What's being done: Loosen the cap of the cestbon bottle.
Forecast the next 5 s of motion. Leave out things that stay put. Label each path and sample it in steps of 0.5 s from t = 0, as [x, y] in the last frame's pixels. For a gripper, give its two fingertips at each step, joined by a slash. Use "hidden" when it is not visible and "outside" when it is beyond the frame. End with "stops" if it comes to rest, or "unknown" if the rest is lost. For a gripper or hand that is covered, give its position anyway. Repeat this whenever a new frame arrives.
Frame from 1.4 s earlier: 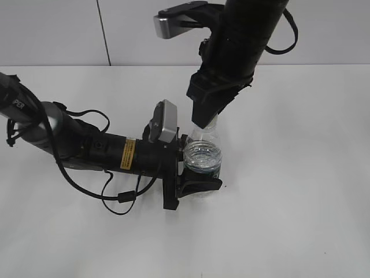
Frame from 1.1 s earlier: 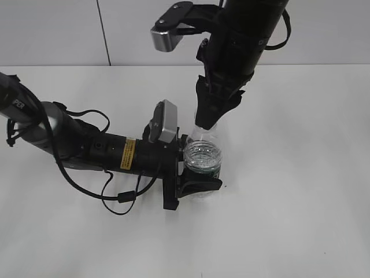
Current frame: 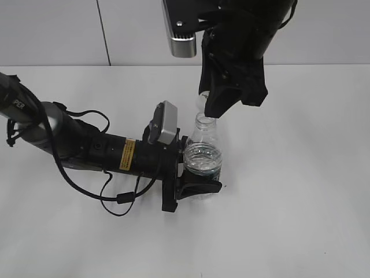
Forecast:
white and green bottle cap: [206, 102] [244, 108] [281, 114] [319, 120] [309, 129] [304, 132] [302, 132] [297, 135] stops
robot's left gripper: [221, 168]/[222, 187] [221, 169]/[222, 188] [221, 169]/[222, 188] [221, 169]/[222, 188] [221, 169]/[222, 188] [221, 168]/[222, 188] [221, 168]/[222, 188] [221, 170]/[222, 190] [221, 170]/[222, 189] [222, 162]/[225, 186] [226, 144]/[227, 170]
robot's right gripper: [210, 114]/[204, 99] [228, 92]/[230, 77] [299, 73]/[312, 69] [311, 122]/[324, 121] [300, 134]/[313, 134] [295, 134]/[308, 134] [294, 133]/[307, 134] [291, 133]/[311, 134] [288, 110]/[310, 112] [289, 93]/[311, 94] [296, 76]/[319, 77]

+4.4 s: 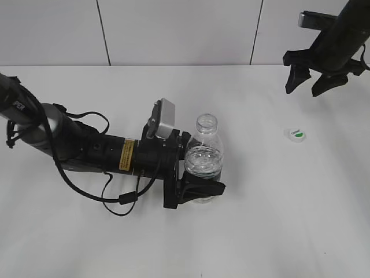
robot's left gripper: [222, 162]/[224, 186] [225, 147]/[226, 173] [226, 95]/[228, 123] [129, 7]/[149, 31] [17, 64]/[47, 72] [28, 80]/[53, 83] [19, 93]/[45, 95] [3, 119]/[31, 121] outside outside outside
robot's right gripper: [289, 92]/[311, 94] [296, 79]/[318, 80] [299, 61]/[322, 62] [299, 58]/[323, 59] [301, 65]/[324, 66] [309, 64]/[334, 63] [356, 95]/outside outside outside outside outside

